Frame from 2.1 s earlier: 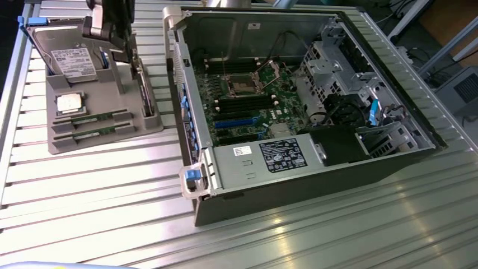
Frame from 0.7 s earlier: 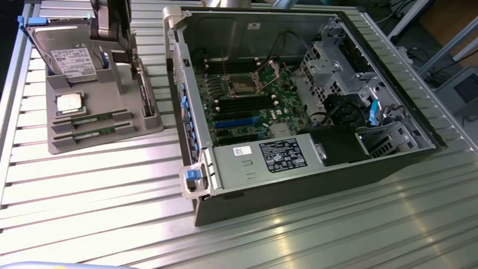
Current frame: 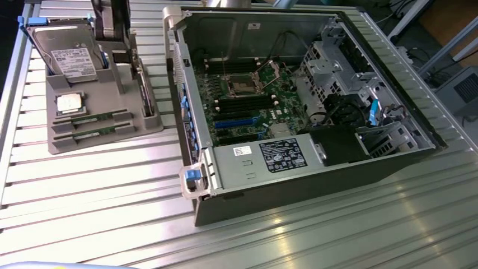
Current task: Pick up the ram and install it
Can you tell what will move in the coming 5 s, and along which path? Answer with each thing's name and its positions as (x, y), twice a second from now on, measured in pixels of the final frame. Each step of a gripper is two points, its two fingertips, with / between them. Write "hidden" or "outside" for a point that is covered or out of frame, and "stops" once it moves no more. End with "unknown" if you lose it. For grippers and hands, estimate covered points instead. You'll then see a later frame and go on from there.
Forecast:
robot gripper: (122, 62)/(122, 52) (122, 62)/(121, 52) (123, 63)/(121, 52) (123, 65)/(121, 54) (123, 67)/(121, 57) (123, 69)/(122, 59) (120, 71)/(118, 61) (115, 74)/(114, 63) (111, 76)/(109, 66) (108, 79)/(107, 68) (106, 82)/(105, 71)

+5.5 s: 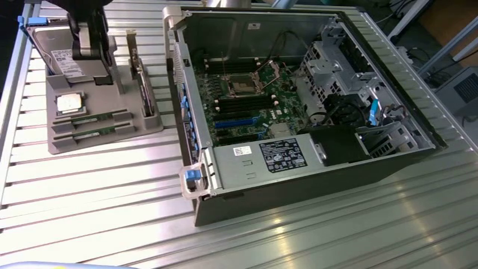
robot gripper: (105, 84)/(103, 74) (104, 86)/(102, 75) (103, 87)/(101, 77) (102, 89)/(100, 78) (100, 91)/(99, 81) (99, 93)/(97, 83) (97, 95)/(96, 85) (95, 97)/(94, 87) (94, 99)/(93, 89) (93, 101)/(92, 91) (94, 103)/(93, 93)

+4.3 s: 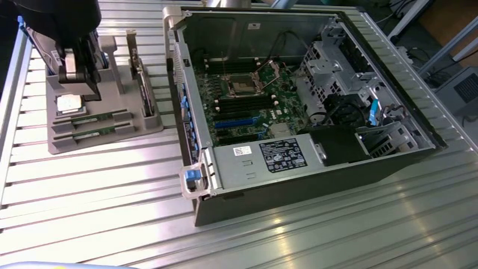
robot gripper: (93, 100)/(92, 90) (94, 102)/(92, 92) (95, 104)/(93, 93) (96, 105)/(93, 94) (96, 107)/(94, 96) (97, 109)/(95, 99) (99, 111)/(96, 101) (100, 114)/(97, 104) (100, 117)/(97, 107) (100, 120)/(97, 109) (99, 123)/(96, 112)

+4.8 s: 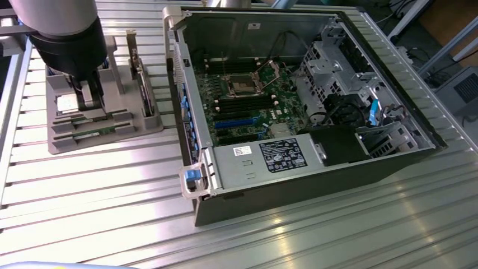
robot gripper: (99, 121)/(96, 111) (98, 125)/(95, 115) (96, 129)/(94, 119) (96, 132)/(94, 121) (96, 134)/(94, 123) (96, 135)/(94, 125) (96, 138)/(94, 127) stops

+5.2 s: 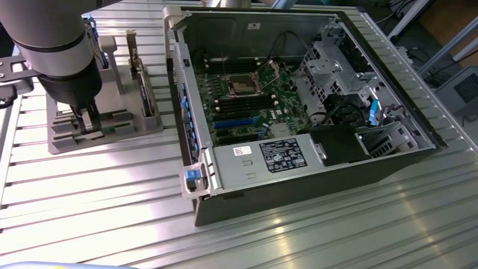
green RAM stick: (93, 133) (93, 133) (93, 133) (93, 132) (93, 131) (93, 131) (92, 129) (91, 127) (89, 125) (88, 123) (86, 120)
robot gripper: (96, 139)/(93, 129) (95, 138)/(93, 129) (94, 136)/(93, 129) (93, 134)/(92, 129) (93, 132)/(92, 128) (93, 132)/(92, 128) (92, 130)/(91, 127) (90, 128)/(89, 124) (89, 126)/(88, 122) (87, 124)/(86, 120) (86, 122)/(85, 118)

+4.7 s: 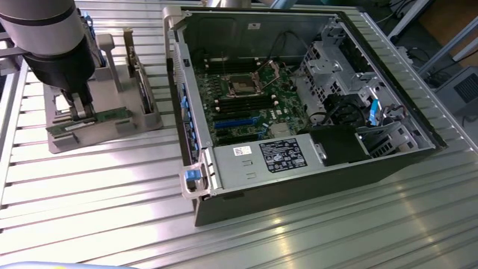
green RAM stick: (87, 122) (86, 119) (84, 117) (83, 115) (81, 113) (79, 110) (78, 108) (77, 107) (76, 105) stops
robot gripper: (87, 123)/(86, 120) (86, 121)/(85, 117) (84, 118)/(84, 115) (83, 116)/(83, 112) (82, 114)/(81, 111) (81, 111)/(80, 107) (80, 109)/(79, 105) (79, 107)/(78, 103) (78, 105)/(78, 102) stops

